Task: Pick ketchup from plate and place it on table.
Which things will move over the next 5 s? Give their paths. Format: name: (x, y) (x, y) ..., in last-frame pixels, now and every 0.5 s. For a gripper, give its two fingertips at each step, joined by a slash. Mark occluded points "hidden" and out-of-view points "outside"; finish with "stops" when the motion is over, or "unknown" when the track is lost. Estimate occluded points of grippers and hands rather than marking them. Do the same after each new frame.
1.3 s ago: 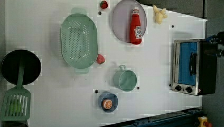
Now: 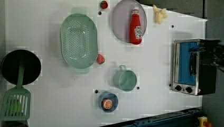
red ketchup bottle: (136, 27) (136, 27) (136, 27) (136, 27) (136, 27) (135, 26) (135, 24) (146, 28) (164, 35) (183, 42) (171, 52)
black robot gripper: (189, 51)/(201, 63) (165, 48)/(177, 56) (153, 42)/(165, 48) (141, 36)/(154, 39) (134, 34)/(145, 37) (131, 33)/(141, 36) (129, 33)/(139, 35) (139, 37)/(148, 39) (156, 44)/(165, 47) (173, 51)/(182, 55) (162, 61)/(171, 63)

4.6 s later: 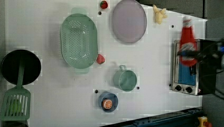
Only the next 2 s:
red ketchup bottle: (188, 43) (164, 55) (147, 63) (141, 63) (142, 63)
black robot gripper: (177, 53)/(187, 57) (156, 64)/(164, 66) (144, 68)/(153, 71) (152, 62)/(163, 69) (182, 51)/(193, 63)

